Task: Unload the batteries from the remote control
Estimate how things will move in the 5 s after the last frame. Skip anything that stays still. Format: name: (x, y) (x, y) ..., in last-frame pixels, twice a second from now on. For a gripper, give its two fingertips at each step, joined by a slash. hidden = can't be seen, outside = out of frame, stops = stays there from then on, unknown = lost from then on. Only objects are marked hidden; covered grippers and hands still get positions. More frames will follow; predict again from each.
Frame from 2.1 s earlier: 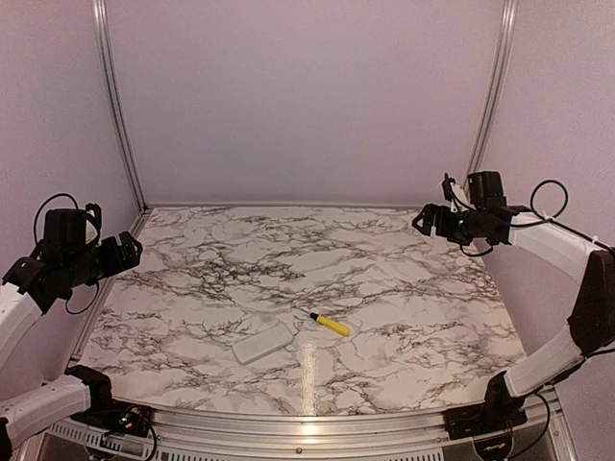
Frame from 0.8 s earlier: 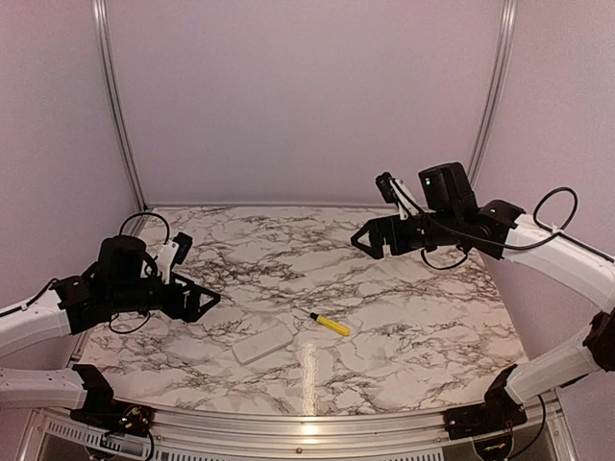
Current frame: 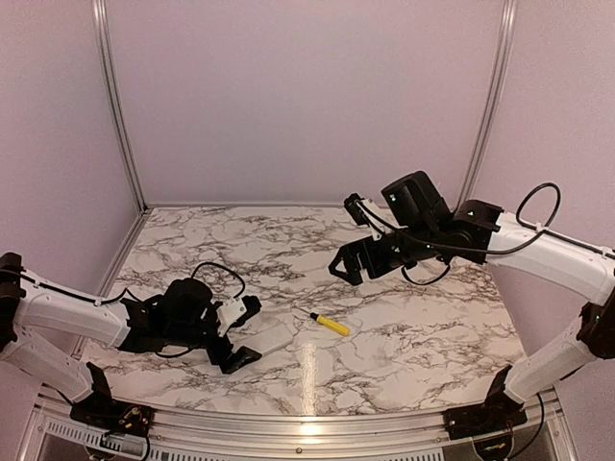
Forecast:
white remote control: (262, 343) (262, 343) (263, 342) (267, 318) (264, 306) (271, 299) (275, 296) (277, 293) (280, 278) (295, 237) (302, 209)
white battery cover: (282, 333) (282, 333) (283, 334) (289, 310) (288, 299) (296, 291) (300, 288) (303, 285) (307, 270) (323, 233) (332, 208)
robot's left gripper: (243, 324)/(260, 357) (253, 333)/(265, 360) (256, 335)/(264, 355) (258, 309)/(266, 331) (254, 303)/(260, 327) (262, 292)/(269, 317) (266, 285)/(274, 311) (270, 282)/(277, 308) (259, 253)/(275, 300) (225, 206)/(257, 223) (238, 216)/(251, 205)
robot's right gripper: (330, 269)/(363, 256) (341, 273)/(375, 262) (345, 275)/(379, 264) (339, 262)/(374, 257) (311, 273)/(340, 281) (284, 274)/(310, 293) (277, 285)/(293, 297) (275, 287)/(278, 291) (277, 284)/(280, 286) (298, 220)/(301, 222) (304, 205)/(306, 208)

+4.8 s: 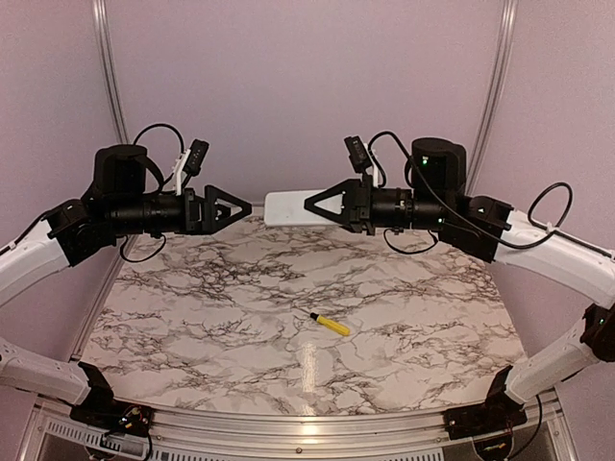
white remote control: (305, 208) (295, 209) (285, 210) (282, 211) (283, 212) (279, 219) stops
white battery cover: (334, 207) (326, 208) (317, 209) (315, 210) (316, 211) (310, 219) (310, 227) (313, 223) (316, 223) stops
robot's left gripper: (229, 212)/(250, 208) (257, 209)/(258, 190) (268, 212)/(263, 198) (279, 217)/(278, 214) (277, 219)/(276, 215) (271, 227)/(272, 224) (274, 235)/(276, 232) (277, 228)/(278, 225) (278, 231)/(279, 228) (276, 231)/(277, 228) (275, 228)/(274, 225)
robot's right gripper: (306, 203)/(309, 206) (294, 205)/(295, 208) (284, 206)/(285, 209) (284, 205)/(285, 208) (288, 197)/(298, 212) (315, 208)/(331, 220) (324, 217)/(337, 225) (312, 222)/(327, 231) (307, 223)/(315, 228) (308, 223)/(313, 227) (312, 222)/(315, 226)

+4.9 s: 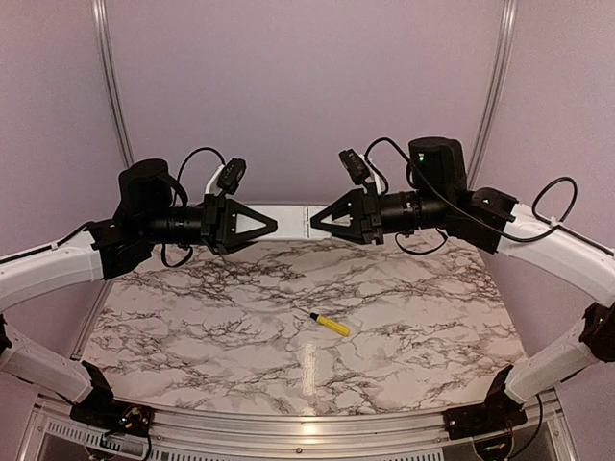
white remote control: (279, 222) (278, 218) (279, 220) (279, 221) (279, 222) (278, 224) (278, 226) (277, 229) (266, 279) (262, 321) (264, 334)
white battery cover: (320, 223) (321, 218) (321, 220) (319, 221) (318, 221) (319, 220) (326, 214) (333, 207) (371, 261) (392, 314) (392, 330)
robot's left gripper: (275, 229)/(275, 226) (274, 226)/(273, 223) (274, 228)/(274, 225) (275, 229)/(275, 226) (275, 228)/(275, 225) (275, 231)/(275, 228) (274, 230)/(275, 227) (271, 233)/(272, 231) (259, 289)/(261, 287) (256, 323)/(259, 321) (261, 339)/(263, 338)
robot's right gripper: (312, 223)/(314, 226) (311, 218)/(319, 229) (311, 213)/(321, 221) (314, 223)/(324, 230) (320, 222)/(327, 227) (323, 222)/(324, 222) (319, 215)/(320, 216) (333, 207)/(334, 207) (374, 248)/(374, 248) (388, 305)/(388, 305) (389, 333)/(390, 333)

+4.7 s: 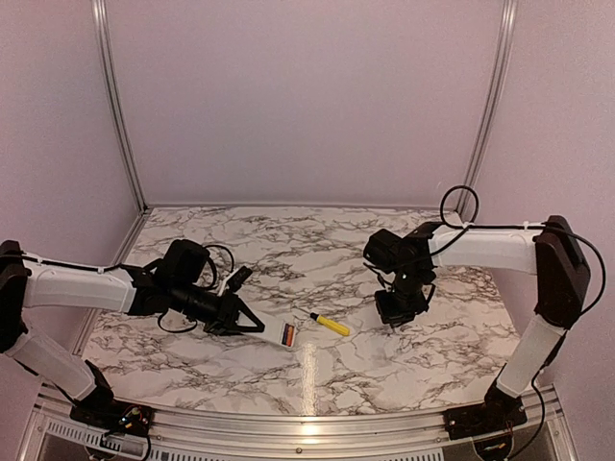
white remote control: (265, 328) (263, 337) (261, 346) (259, 353) stops
yellow-handled screwdriver: (325, 322) (325, 322) (325, 322) (325, 322) (325, 322) (324, 321) (319, 314) (307, 293) (300, 278) (297, 281) (294, 281)
robot's left gripper: (259, 330)/(262, 329) (260, 346)/(263, 345) (254, 354)/(263, 350) (236, 347)/(263, 343) (221, 326)/(250, 324) (217, 314)/(246, 311) (219, 298)/(244, 294) (228, 276)/(238, 275) (257, 263)/(257, 259) (274, 262)/(274, 258) (283, 258)/(283, 258)
robot's right gripper: (393, 324)/(393, 324) (381, 340)/(389, 338) (360, 320)/(377, 316) (329, 311)/(349, 303) (325, 326)/(340, 318) (327, 328)/(332, 325) (323, 326)/(326, 325) (310, 302)/(312, 301) (308, 289)/(308, 289) (306, 292)/(306, 293) (305, 294)/(305, 295)

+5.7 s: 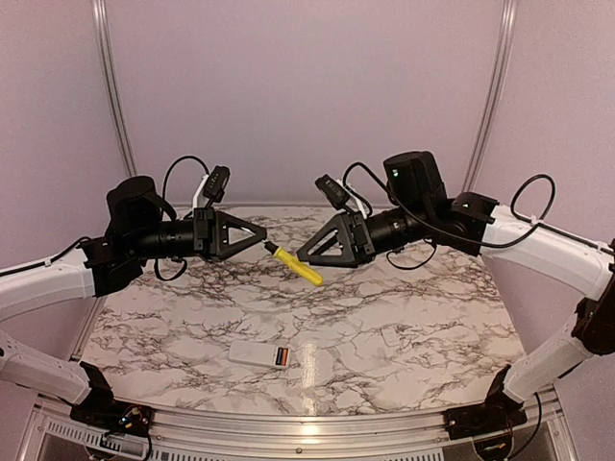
yellow-handled screwdriver: (285, 257) (279, 224) (275, 198) (281, 191) (286, 189) (286, 188) (285, 189) (284, 189) stops
robot's left gripper: (265, 234)/(265, 234) (255, 204)/(255, 204) (249, 186)/(249, 185) (260, 179)/(260, 179) (262, 177)/(262, 177) (262, 174)/(262, 174) (262, 176)/(262, 175) (260, 175)/(260, 174) stops
robot's right gripper: (299, 257)/(309, 262) (301, 199)/(316, 213) (302, 180)/(314, 197) (282, 189)/(292, 201) (278, 180)/(286, 190) (275, 187)/(281, 194) (276, 191)/(280, 194) (276, 193)/(278, 194) (275, 183)/(282, 191) (276, 183)/(279, 188) (272, 185)/(275, 189)

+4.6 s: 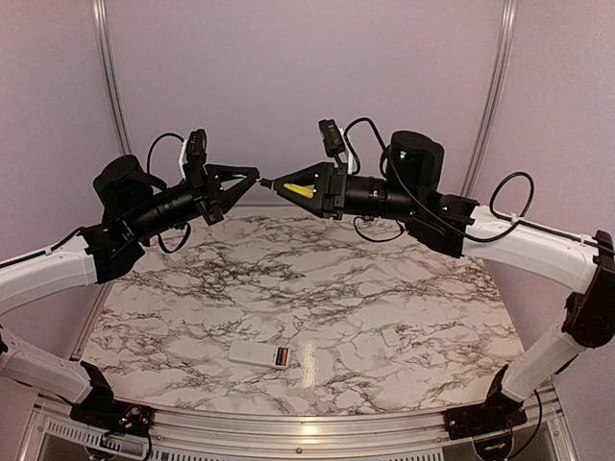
yellow-handled screwdriver: (281, 187) (281, 187) (281, 186) (281, 185) (284, 192) (308, 222) (337, 257) (358, 267) (371, 269) (369, 264) (365, 259)
robot's left gripper: (257, 174)/(257, 173) (257, 174)/(257, 173) (257, 173)/(257, 173) (257, 174)/(257, 173) (256, 173)/(256, 172) (243, 229)/(257, 218) (235, 312)/(259, 313) (236, 341)/(264, 344) (245, 349)/(277, 353) (222, 303)/(256, 321) (228, 321)/(249, 355)
robot's right gripper: (274, 184)/(278, 189) (272, 184)/(276, 190) (273, 183)/(276, 187) (274, 180)/(278, 185) (274, 179)/(276, 181) (304, 214)/(307, 215) (331, 262)/(336, 262) (350, 271)/(354, 271) (364, 271)/(368, 270) (366, 270)/(370, 269) (358, 259)/(362, 259)

